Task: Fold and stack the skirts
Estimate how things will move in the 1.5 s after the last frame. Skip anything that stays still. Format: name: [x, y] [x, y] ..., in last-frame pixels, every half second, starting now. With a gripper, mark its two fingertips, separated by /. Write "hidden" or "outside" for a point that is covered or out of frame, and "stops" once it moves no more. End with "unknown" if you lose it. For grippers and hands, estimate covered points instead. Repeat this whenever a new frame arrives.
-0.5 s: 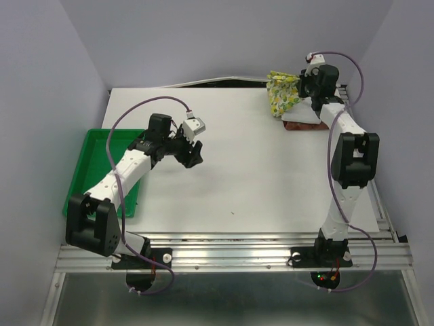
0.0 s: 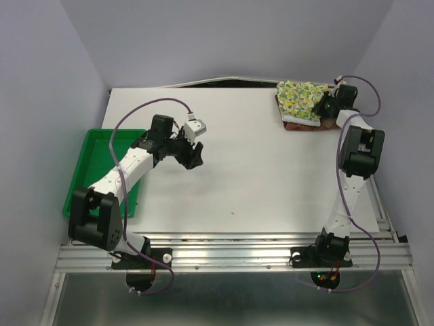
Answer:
robot's left gripper: [195, 152]/[203, 163] [194, 152]/[203, 163] [178, 137]/[194, 149] [168, 136]/[186, 147]
robot's right gripper: [314, 109]/[314, 109] [311, 105]/[321, 108] [327, 90]/[347, 94] [311, 136]/[331, 134]

